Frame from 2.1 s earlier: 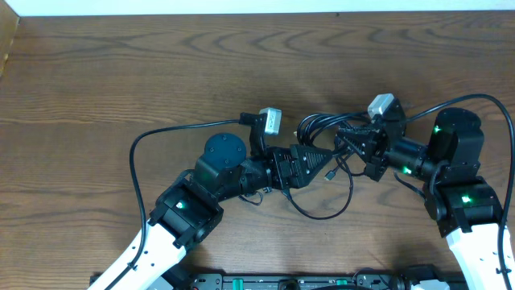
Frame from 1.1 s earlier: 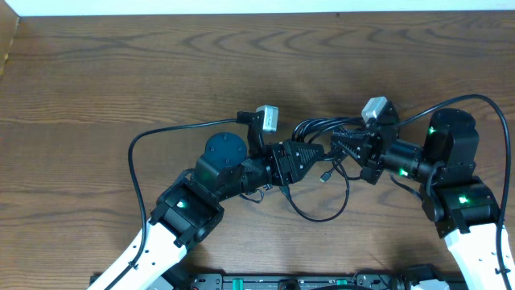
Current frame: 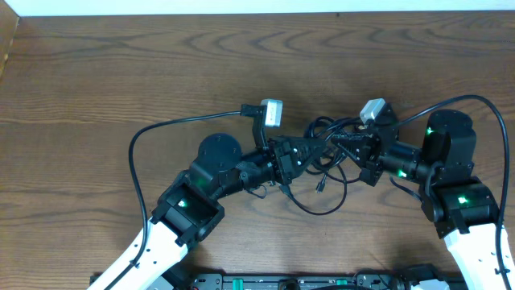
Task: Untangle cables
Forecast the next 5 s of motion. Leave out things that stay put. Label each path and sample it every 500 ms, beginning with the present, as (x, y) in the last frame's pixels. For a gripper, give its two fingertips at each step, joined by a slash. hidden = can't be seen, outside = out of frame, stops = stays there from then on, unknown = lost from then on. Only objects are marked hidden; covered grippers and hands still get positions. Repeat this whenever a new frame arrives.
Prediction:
thin black cable: (332, 149) (336, 153) (326, 138) (334, 141) (318, 142) (324, 156) (330, 154) (335, 141) (349, 146) (367, 143) (377, 126)
black cable with large USB plug: (320, 171) (320, 176) (320, 151) (327, 154) (293, 168) (302, 173) (314, 168) (329, 154) (347, 156) (361, 155) (356, 135)
coiled black cable: (324, 147) (328, 153) (310, 143) (315, 148) (298, 147) (308, 150) (320, 153) (331, 160) (343, 169) (347, 171) (326, 154)
robot's left gripper: (326, 144)/(327, 144) (333, 141)/(333, 142) (311, 135)/(312, 136) (313, 148)/(314, 149) (308, 141)/(308, 141) (317, 142)/(317, 142) (335, 155)/(335, 156) (348, 168)/(349, 169) (351, 181)/(350, 182) (347, 187)/(346, 188) (318, 149)/(317, 150)
robot's right gripper: (334, 138)/(334, 138) (338, 142)/(338, 142) (351, 133)/(351, 133) (360, 133)/(370, 127) (324, 162)/(351, 133) (319, 152)/(341, 119) (319, 140)/(344, 113) (322, 124)/(352, 104) (344, 108)/(384, 96) (382, 103)/(426, 101) (417, 114)/(463, 119)

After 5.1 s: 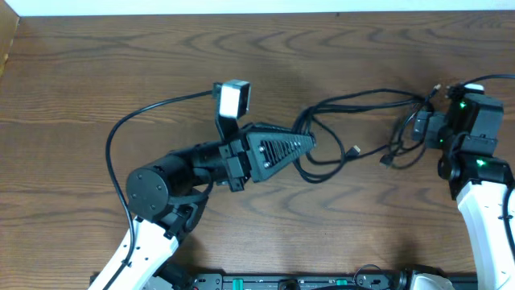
thin black cable: (378, 122) (358, 105) (332, 107) (307, 108) (292, 116) (279, 125) (273, 135) (287, 147) (291, 153) stops
black cable with large USB plug: (354, 130) (326, 107) (285, 117) (244, 127) (243, 138) (252, 148) (262, 161) (273, 176) (278, 173) stops
coiled black cable: (320, 150) (275, 121) (250, 123) (224, 125) (227, 135) (237, 147) (246, 160) (248, 169) stops
robot's left gripper: (313, 143)/(312, 144) (259, 100)/(259, 100) (217, 84)/(217, 84) (211, 90)/(211, 89) (214, 93)/(214, 93) (252, 102)/(253, 102) (264, 138)/(266, 138) (250, 151)/(285, 162) (215, 168)/(254, 175) (193, 166)/(234, 166) (193, 166)/(233, 166)
robot's right gripper: (423, 115)/(470, 122) (426, 116)/(472, 123) (427, 116)/(473, 124) (403, 116)/(446, 116) (365, 135)/(395, 114) (363, 136)/(392, 114) (363, 136)/(393, 113) (363, 136)/(392, 114) (362, 134)/(391, 118) (338, 135)/(366, 135) (323, 132)/(343, 152)

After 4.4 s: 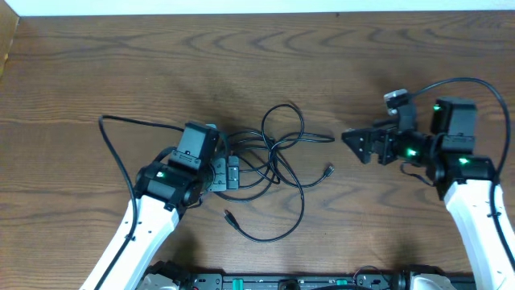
thin black cable: (290, 153) (290, 153) (290, 153) (294, 151) (313, 130) (327, 109) (339, 89) (357, 79) (378, 77) (434, 122) (483, 161)
coiled black cable: (249, 166) (249, 166) (249, 166) (251, 167) (263, 164) (267, 164) stops
robot's right gripper: (342, 136)/(369, 129) (325, 131)/(349, 149) (308, 129)/(319, 149) (313, 134)/(313, 134) (325, 105)/(325, 105) (349, 61)/(349, 61) (386, 26)/(386, 26) (375, 18)/(375, 18) (425, 17)/(425, 17) (506, 54)/(506, 54) outside

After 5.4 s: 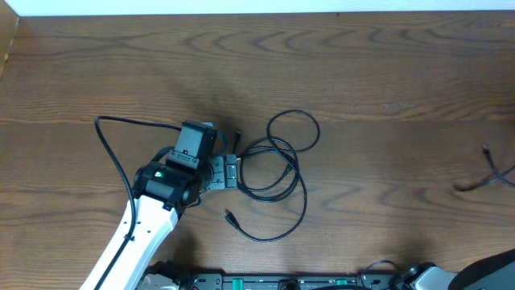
thin black cable: (499, 172) (505, 172) (505, 184) (503, 181) (501, 174) stops
black cable with large USB plug: (283, 174) (283, 174) (283, 174) (283, 174) (283, 174) (283, 174) (283, 174) (283, 174) (283, 174) (279, 176) (280, 133)
robot's right gripper: outside outside outside outside outside (445, 101)/(465, 133) (338, 107)/(366, 118) (272, 120)/(299, 125) (248, 133)/(271, 134) (257, 136)/(257, 136) (294, 75)/(294, 75)

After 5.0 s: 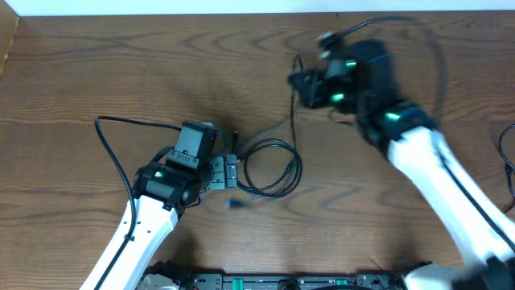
black cable with large USB plug: (280, 133) (314, 114) (348, 95) (382, 77) (374, 70) (345, 58) (332, 50) (378, 63) (411, 81) (457, 108) (495, 133)
coiled black cable: (268, 166) (286, 155) (305, 145) (323, 135) (334, 132) stops
robot's right gripper: (294, 75)/(294, 75) (357, 21)/(357, 21) outside outside outside outside outside outside outside outside outside

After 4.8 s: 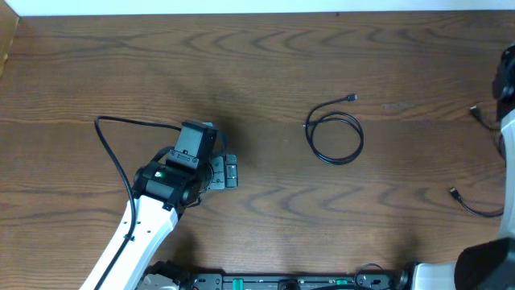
black cable with large USB plug: (497, 130) (491, 137) (462, 139) stops
coiled black cable: (334, 133) (334, 133) (334, 133) (334, 133) (334, 133) (334, 133) (334, 133) (334, 133) (334, 133) (333, 131) (361, 94)
robot's right gripper: outside outside (495, 91)/(495, 91) (463, 84)/(498, 105) (420, 76)/(456, 88) (357, 106)/(391, 106) (314, 140)/(340, 125) (299, 157)/(321, 138) (302, 159)/(321, 143) (311, 148)/(311, 148) (345, 107)/(345, 107)

